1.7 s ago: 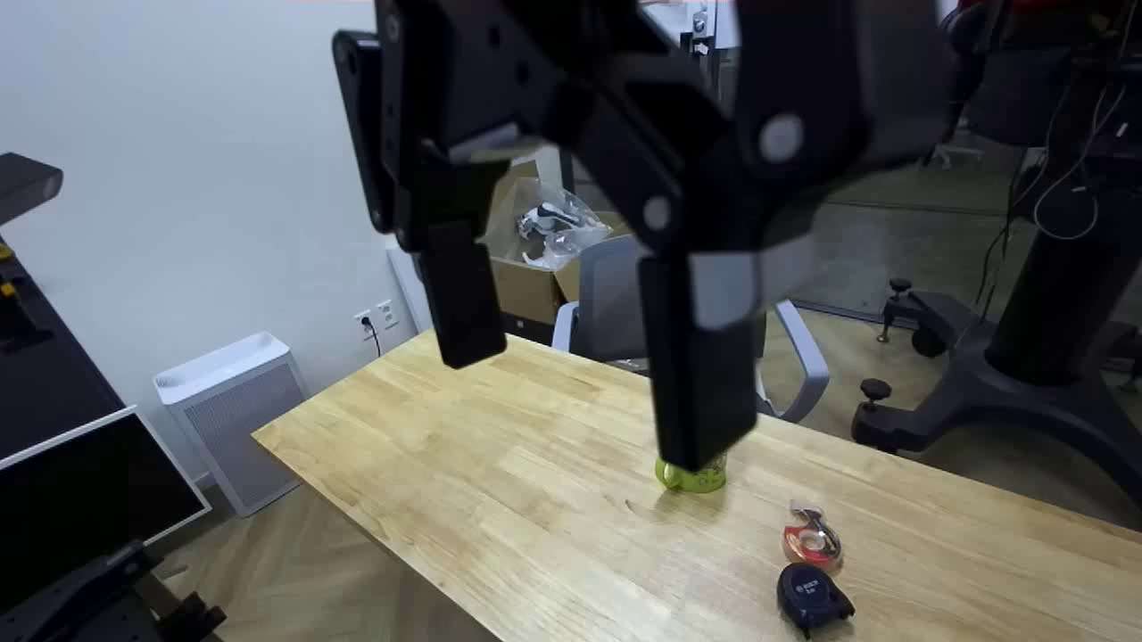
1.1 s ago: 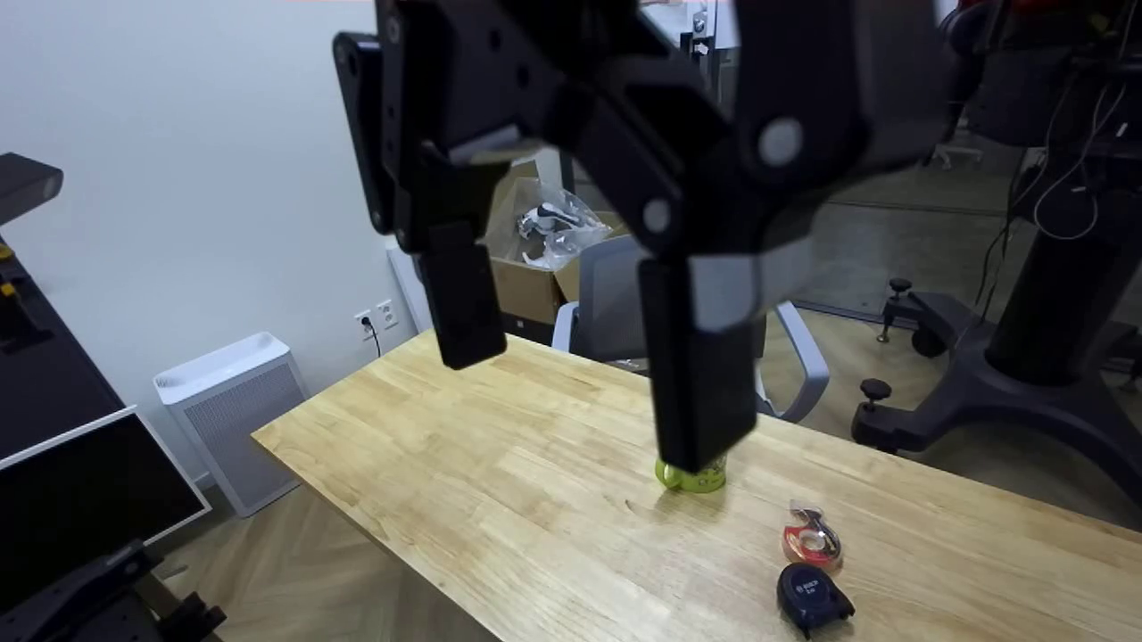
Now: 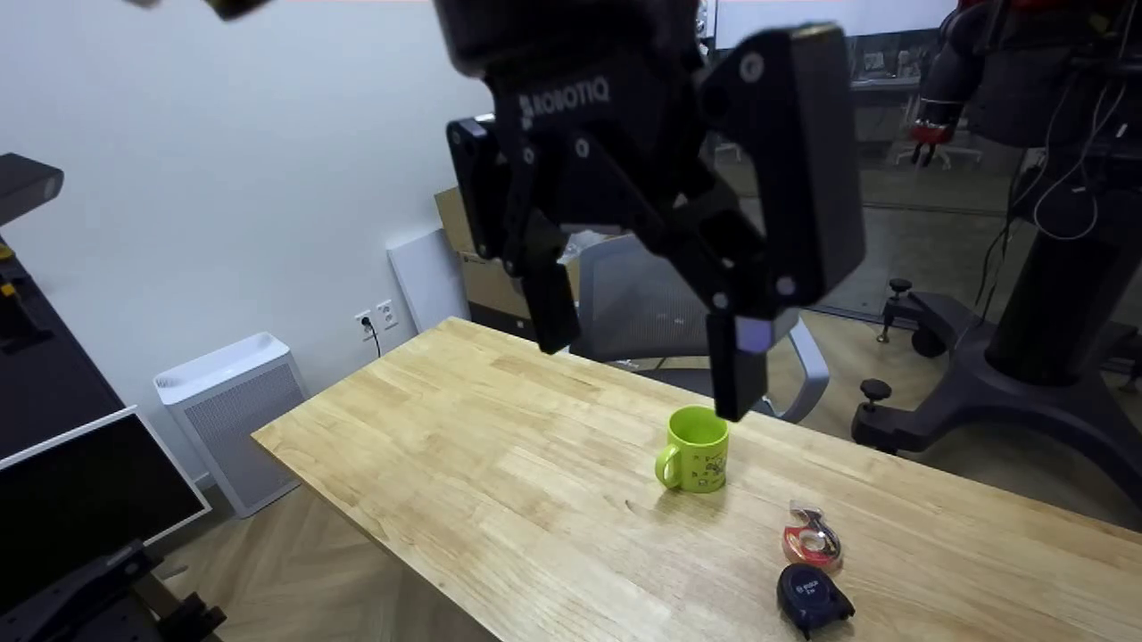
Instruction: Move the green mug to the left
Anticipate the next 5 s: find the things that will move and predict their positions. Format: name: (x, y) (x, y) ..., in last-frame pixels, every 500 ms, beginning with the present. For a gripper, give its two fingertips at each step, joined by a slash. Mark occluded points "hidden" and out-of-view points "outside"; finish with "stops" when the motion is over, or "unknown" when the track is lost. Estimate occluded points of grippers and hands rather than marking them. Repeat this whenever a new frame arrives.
gripper: (731, 402)/(565, 346) (766, 420)/(625, 366) (868, 469)/(723, 407) (913, 460)/(772, 403) (938, 464)/(786, 409) (940, 464)/(787, 409) (909, 460)/(767, 408) (785, 408)/(684, 379) (738, 393)/(655, 374) (739, 411)/(658, 393) (726, 393)/(653, 379)

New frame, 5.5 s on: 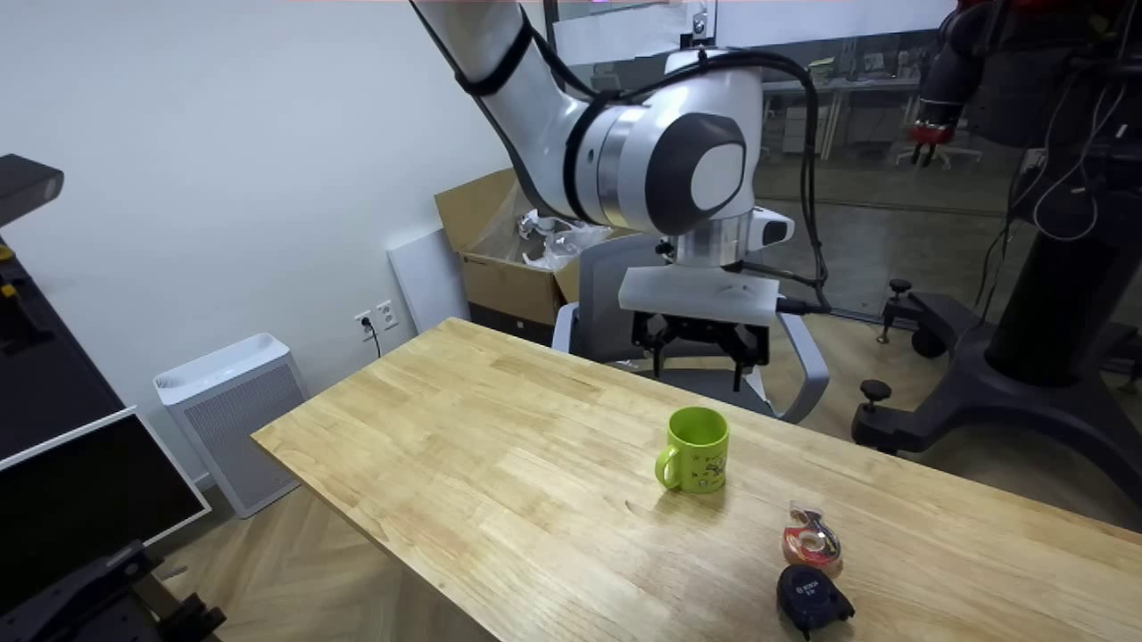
green mug: (694, 451) (694, 451) (694, 451) (694, 451) (694, 451) (694, 451) (694, 451) (694, 451) (694, 451) (700, 440) (706, 428)
gripper: (734, 386)/(662, 374) (735, 391)/(663, 378) (735, 391)/(663, 378) (726, 399)/(656, 386) (707, 417)/(641, 405) (707, 408)/(645, 399) (703, 416)/(643, 407) (689, 429)/(640, 422) (677, 442)/(659, 439) (675, 432)/(669, 431) (687, 414)/(680, 413)

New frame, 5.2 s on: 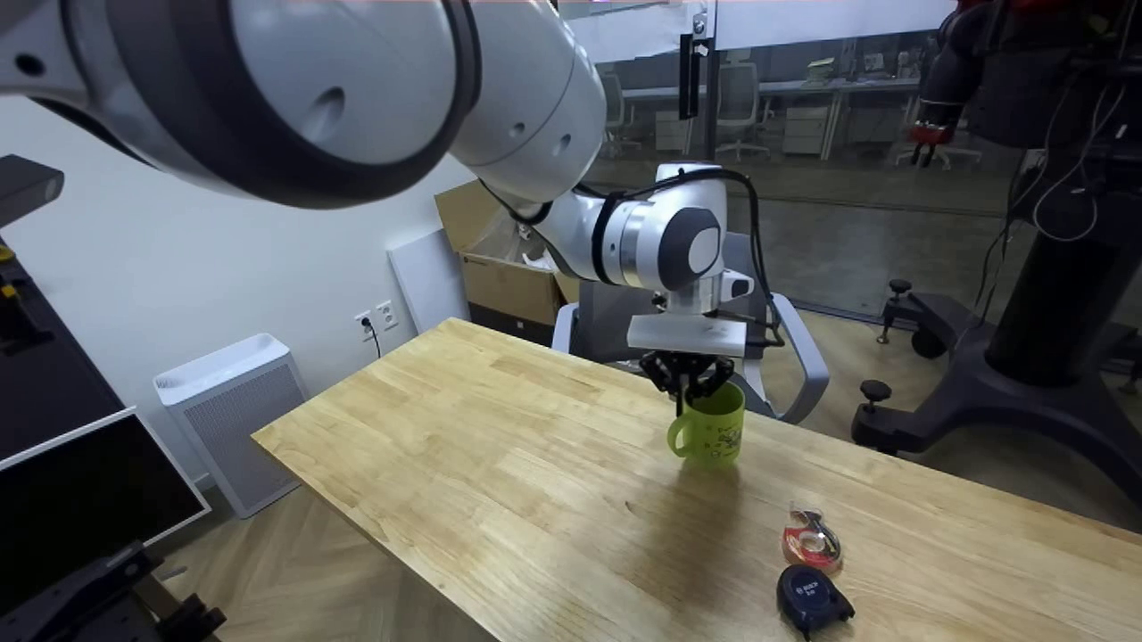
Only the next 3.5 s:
green mug: (708, 423) (701, 418) (646, 405) (618, 410) (615, 417) (616, 423) stops
gripper: (687, 413)/(681, 412) (686, 412)/(679, 412) (626, 391)/(620, 391) (598, 400)/(592, 399) (599, 412)/(593, 412) (600, 415)/(594, 415) (618, 415)/(590, 415) (648, 366)/(595, 369)

